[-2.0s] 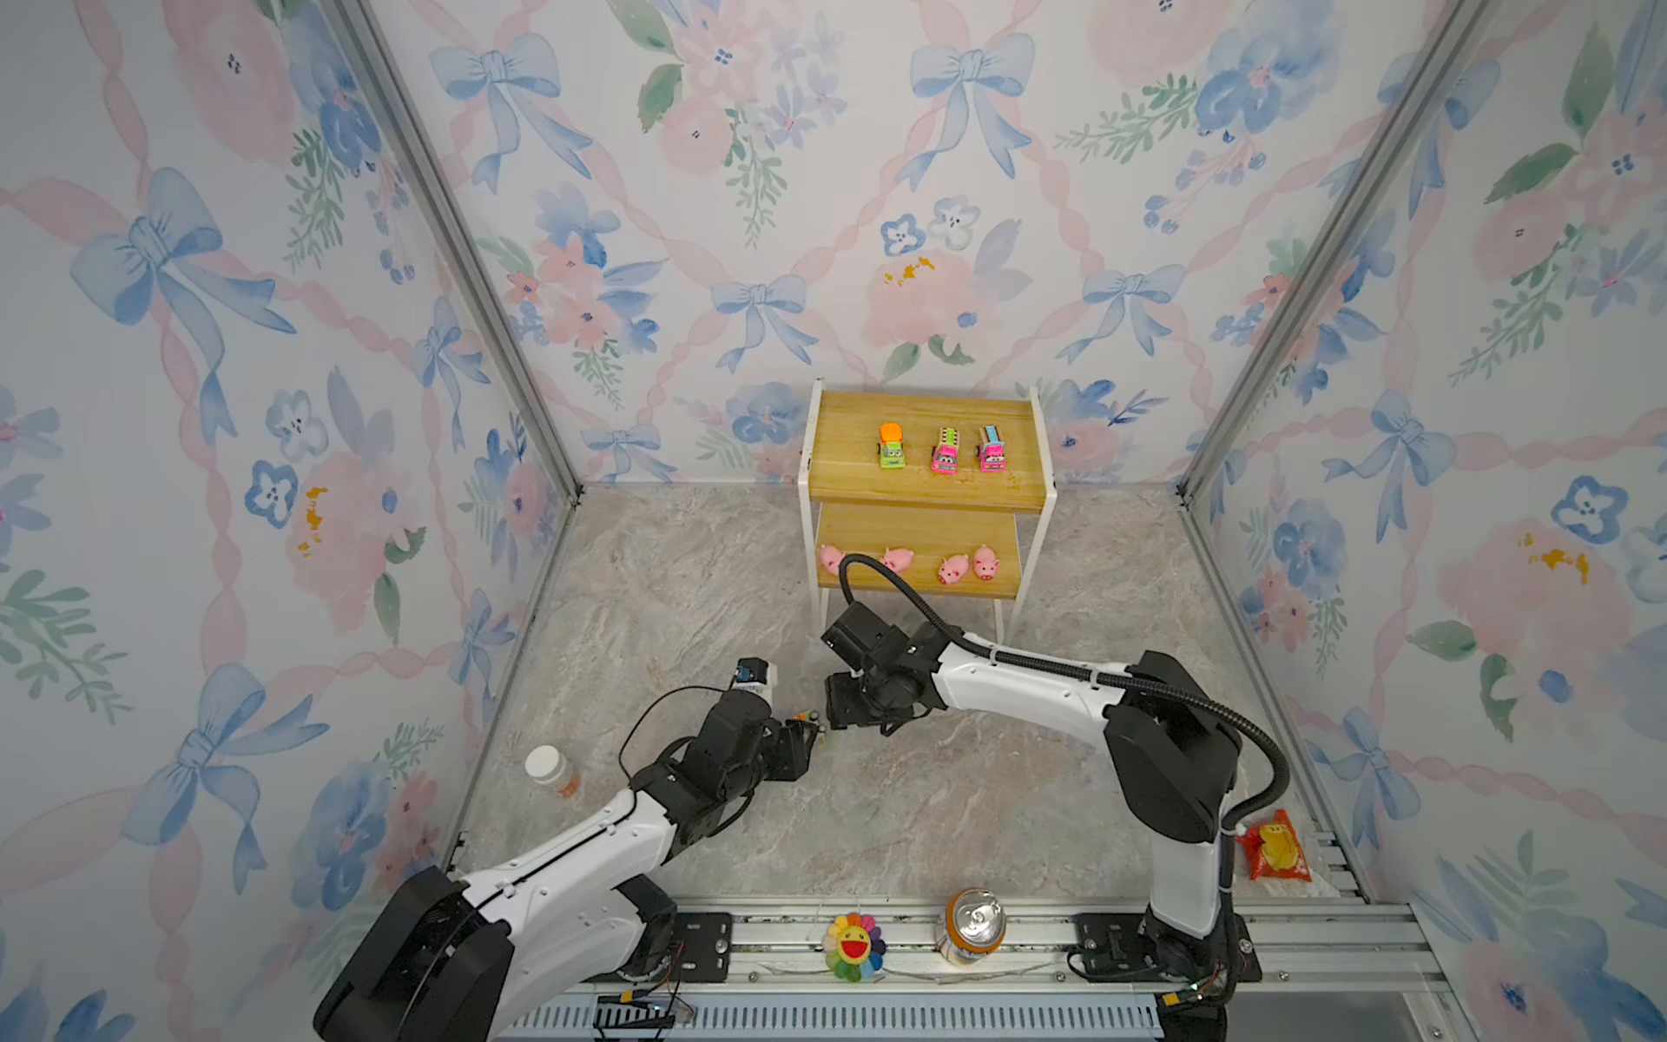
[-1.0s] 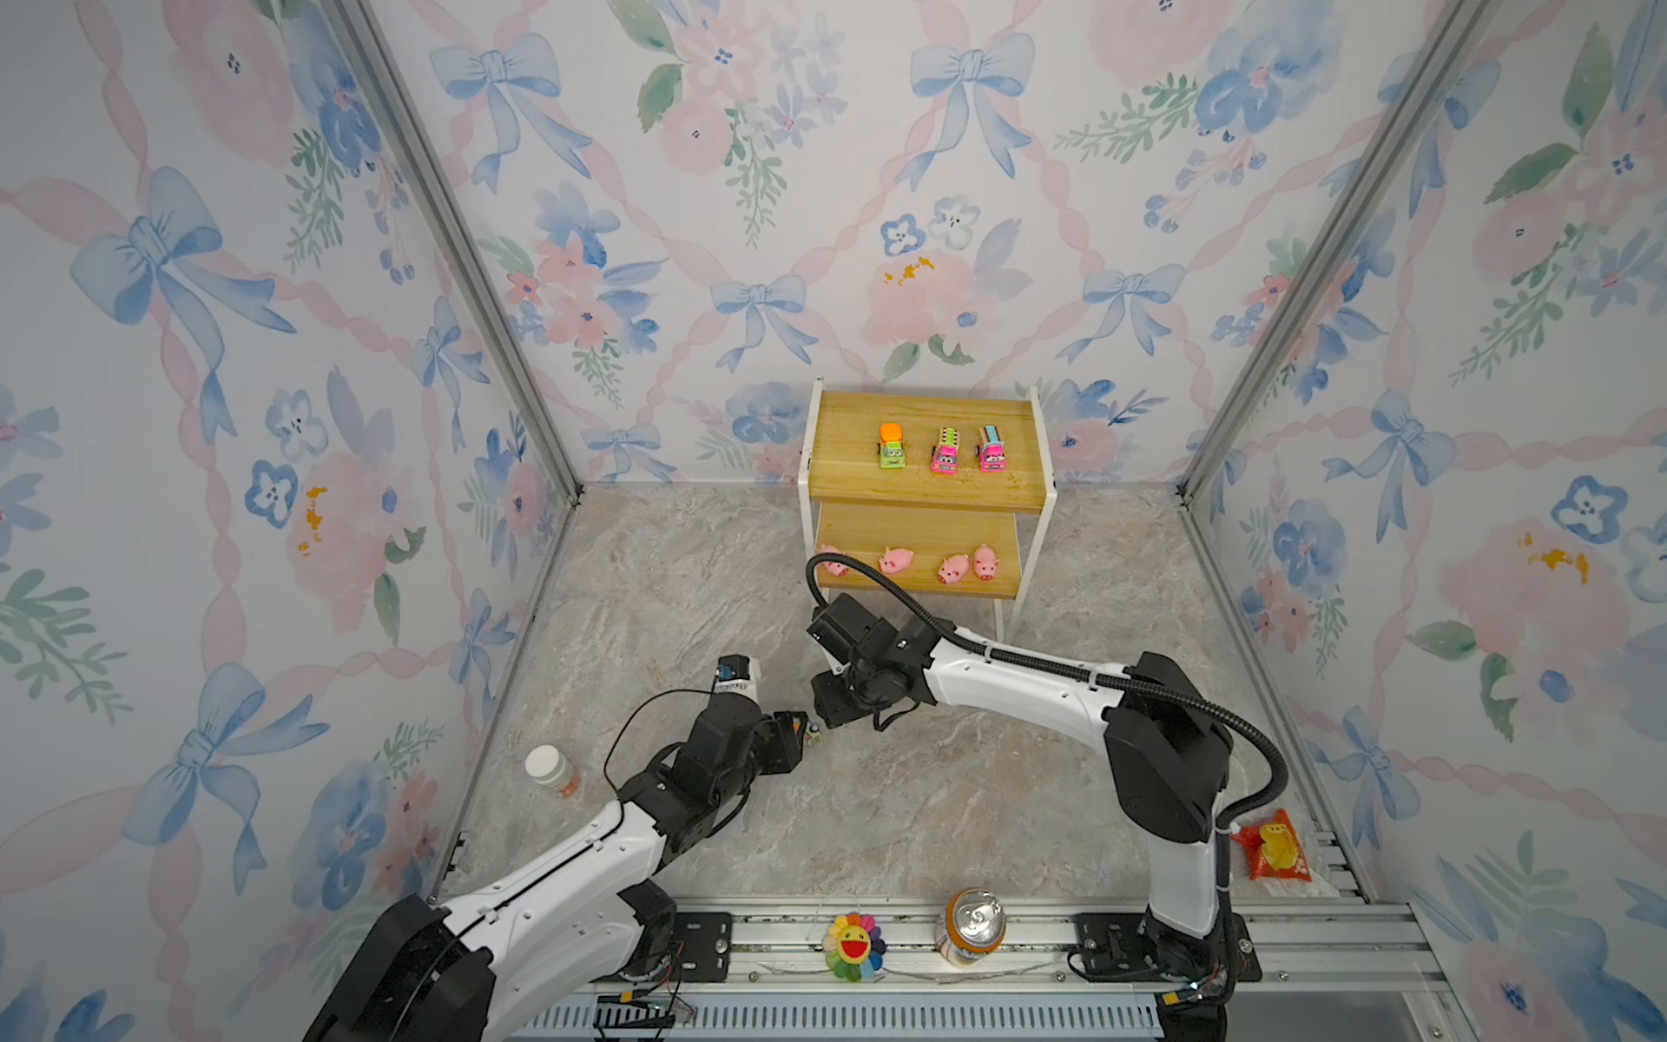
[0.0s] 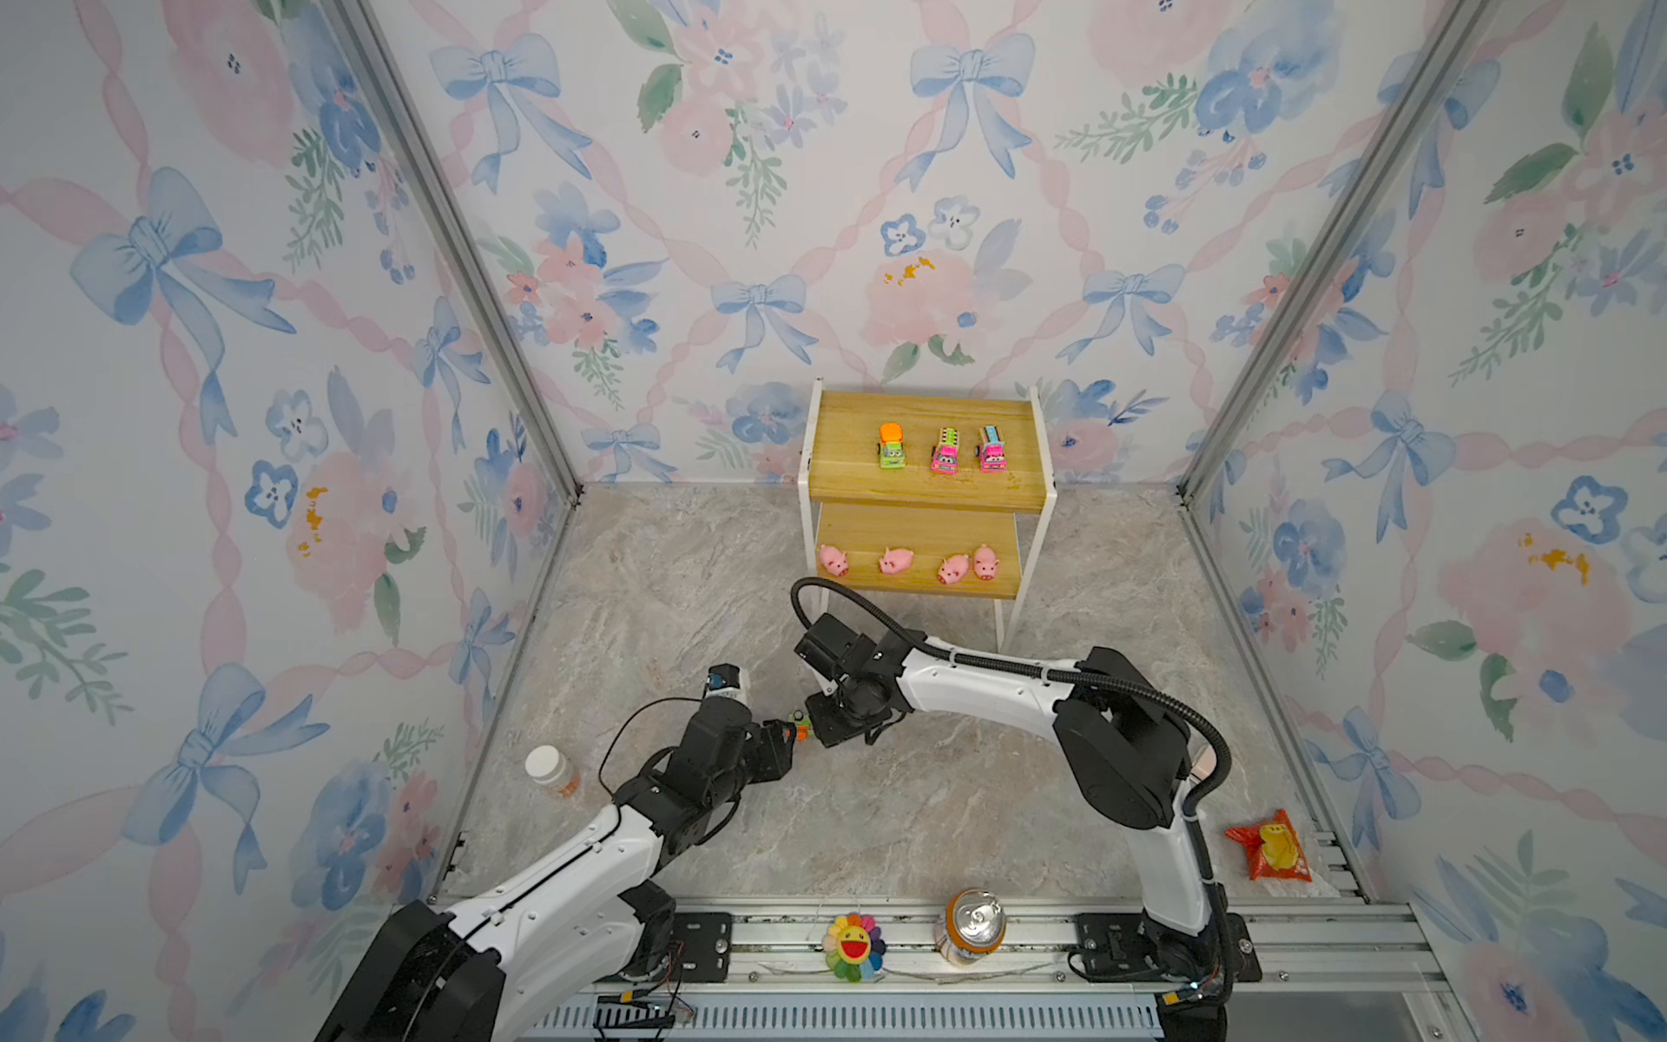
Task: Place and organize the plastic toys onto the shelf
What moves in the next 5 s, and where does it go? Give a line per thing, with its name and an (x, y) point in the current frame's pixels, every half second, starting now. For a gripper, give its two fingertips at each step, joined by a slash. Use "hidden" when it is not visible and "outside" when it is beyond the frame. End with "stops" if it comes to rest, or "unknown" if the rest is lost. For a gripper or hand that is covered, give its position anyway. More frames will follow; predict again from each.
robot's left gripper: (765, 733)/(793, 727) (757, 731)/(786, 724) (749, 736)/(777, 729) (747, 736)/(775, 728) (747, 737)/(775, 728) (748, 739)/(776, 731) (752, 736)/(787, 727) (758, 725)/(793, 718) (771, 716)/(809, 714) (781, 700)/(819, 712) (799, 707)/(831, 722)
robot's right gripper: (817, 733)/(839, 723) (808, 734)/(832, 712) (804, 735)/(819, 709) (802, 733)/(814, 709) (804, 738)/(814, 723) (809, 740)/(820, 732) (805, 739)/(813, 734) (813, 732)/(821, 729) (829, 730)/(840, 724) (864, 729)/(878, 720) (893, 719)/(909, 709)

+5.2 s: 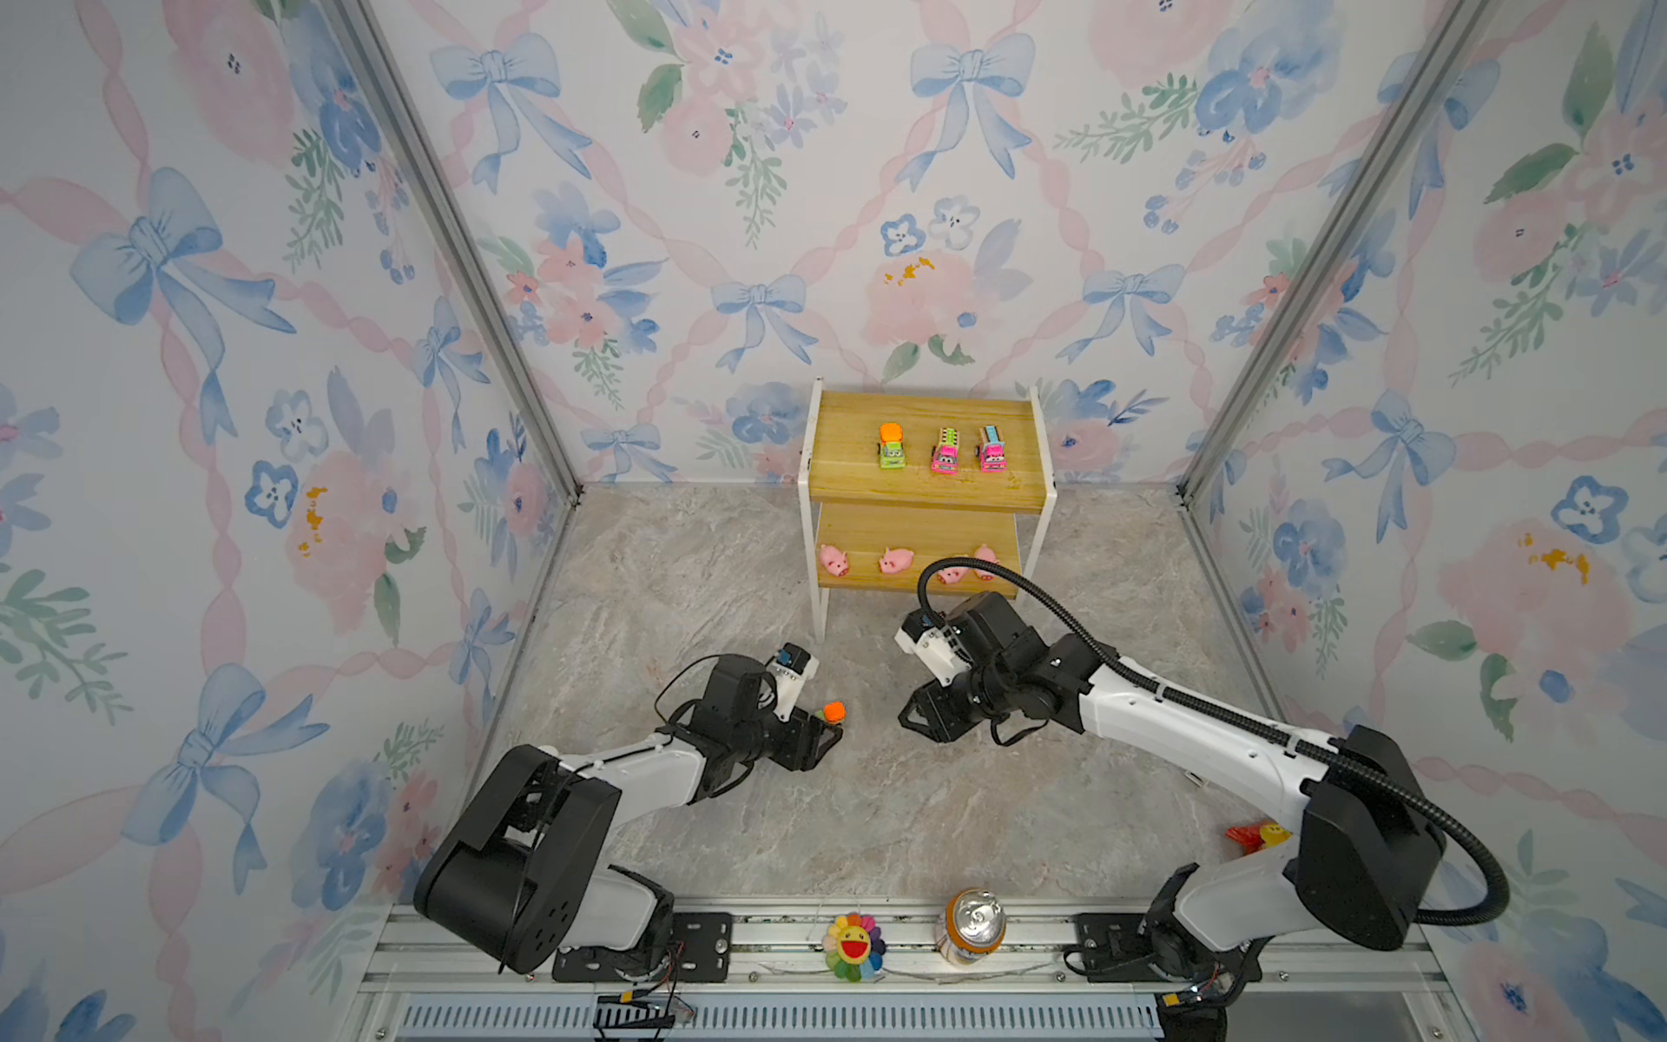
green and orange toy truck: (828, 716) (836, 714) (837, 713) (838, 712) (842, 703) (848, 533) (854, 454) (853, 444) (853, 442) (858, 440) hidden
robot's left gripper: (808, 716)/(838, 731) (818, 708)/(849, 724) (823, 711)/(852, 727) (825, 712)/(844, 721) (835, 710)/(845, 715) (849, 544)/(862, 547) (854, 458)/(868, 459) (837, 442)/(854, 442) stops
robot's right gripper: (902, 721)/(918, 711) (911, 728)/(927, 718) (916, 732)/(932, 722) (920, 732)/(936, 722) (935, 736)/(953, 727) (955, 750)/(975, 743) (964, 754)/(984, 747) (979, 759)/(1000, 752) (986, 757)/(1008, 750) stops

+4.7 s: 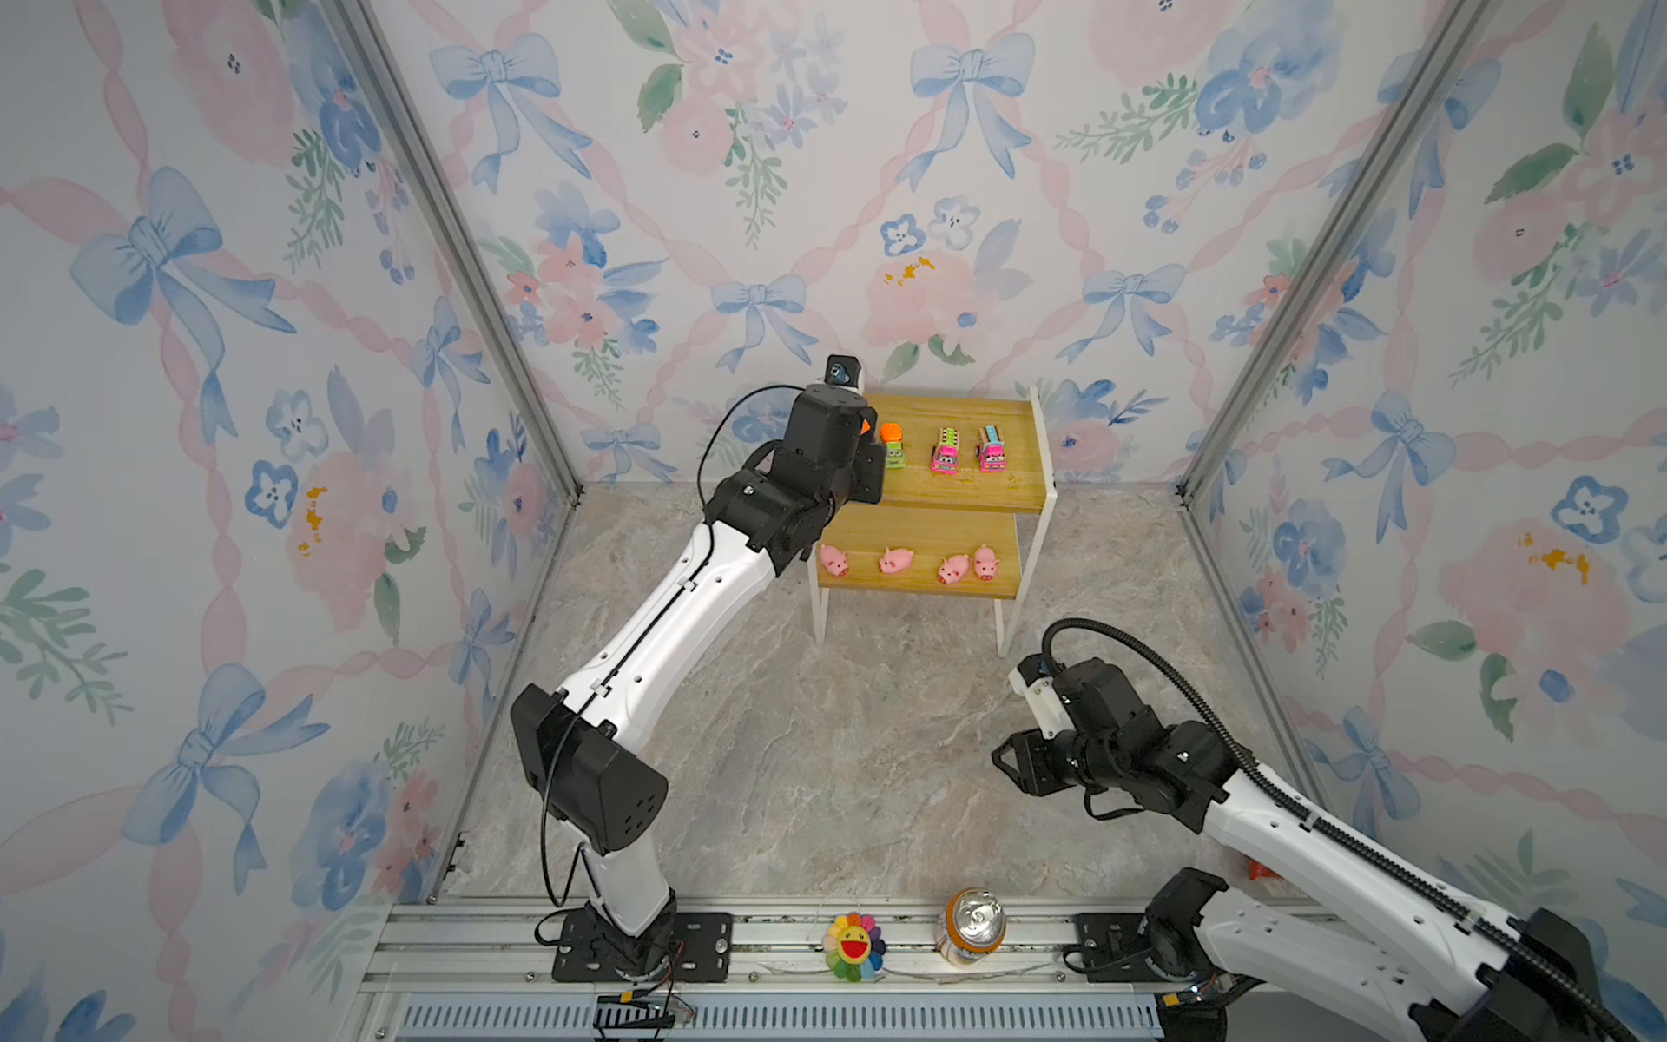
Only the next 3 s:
robot's left gripper: (848, 444)/(867, 446) (839, 440)/(863, 442) (833, 438)/(867, 441) (796, 451)/(859, 458) (721, 587)/(792, 603) (669, 614)/(735, 622) (651, 637)/(713, 640)
robot's right gripper: (994, 758)/(1016, 752) (996, 760)/(1018, 754) (997, 758)/(1019, 753) (1047, 689)/(1082, 687) (1157, 662)/(1199, 680) (1090, 643)/(1128, 648) (1069, 625)/(1125, 625)

